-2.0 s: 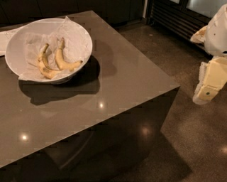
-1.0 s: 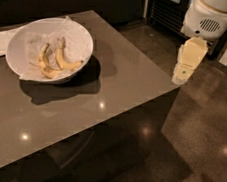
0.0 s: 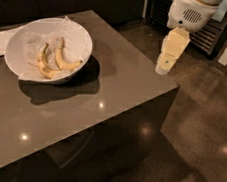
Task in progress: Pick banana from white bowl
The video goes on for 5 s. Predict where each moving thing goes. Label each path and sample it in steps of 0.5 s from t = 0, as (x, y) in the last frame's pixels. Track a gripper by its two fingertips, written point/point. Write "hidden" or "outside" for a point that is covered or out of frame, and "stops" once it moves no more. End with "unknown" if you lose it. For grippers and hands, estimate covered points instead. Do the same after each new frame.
robot gripper: (161, 72)/(163, 63) (145, 64)/(146, 56) (138, 61)/(139, 53) (117, 57)/(118, 50) (103, 54)/(105, 47) (92, 51)/(95, 44) (82, 48)/(84, 42) (78, 47)/(81, 42) (75, 47)/(78, 41) (74, 47)/(78, 41) (73, 47)/(77, 42)

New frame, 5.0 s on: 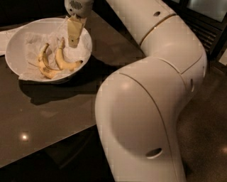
robot gripper: (73, 47)/(77, 42) (70, 47)/(74, 42) (67, 45)/(71, 41) (61, 45)/(65, 41) (56, 43)/(60, 39) (57, 46)/(61, 42) (58, 47)/(62, 43) (54, 47)/(69, 44) (52, 47)/(69, 44) (50, 48)/(68, 45) (49, 51)/(67, 49)

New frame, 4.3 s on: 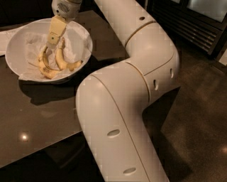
robot gripper: (50, 47)/(68, 44) (49, 50)/(67, 48) (48, 53)/(67, 51) (47, 55)/(67, 53) (46, 55)/(66, 54) (42, 56)/(63, 55) (40, 57)/(62, 55) (39, 58)/(62, 54) (40, 61)/(64, 57) (41, 64)/(66, 60) (43, 65)/(67, 61)

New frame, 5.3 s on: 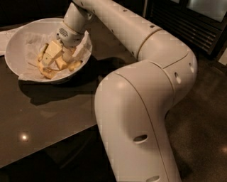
yellow banana: (63, 61) (63, 61) (63, 61) (63, 62) (62, 62) (61, 62) (60, 59) (60, 56) (59, 55) (54, 55) (52, 55)
robot gripper: (44, 66)/(67, 62) (46, 66)/(67, 62) (49, 66)/(67, 63) (53, 66)/(66, 63) (55, 67)/(65, 63) (56, 67)/(64, 63) (57, 63)/(63, 59) (56, 59)/(62, 55) (55, 58)/(61, 54) (49, 56)/(55, 52) (47, 55)/(54, 52)

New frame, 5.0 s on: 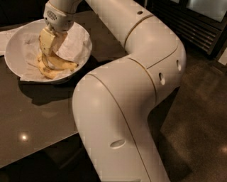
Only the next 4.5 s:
yellow banana: (52, 55) (52, 55) (51, 54) (50, 52) (48, 48) (45, 45) (45, 50) (47, 61) (49, 66) (56, 73)
robot gripper: (47, 55)/(54, 52) (47, 54)/(53, 50) (46, 52)/(52, 48) (44, 49)/(51, 45) (41, 45)/(49, 41) (38, 42)/(46, 38) (39, 47)/(47, 43) (40, 57)/(49, 52) (42, 62)/(51, 58) (49, 68)/(58, 64)

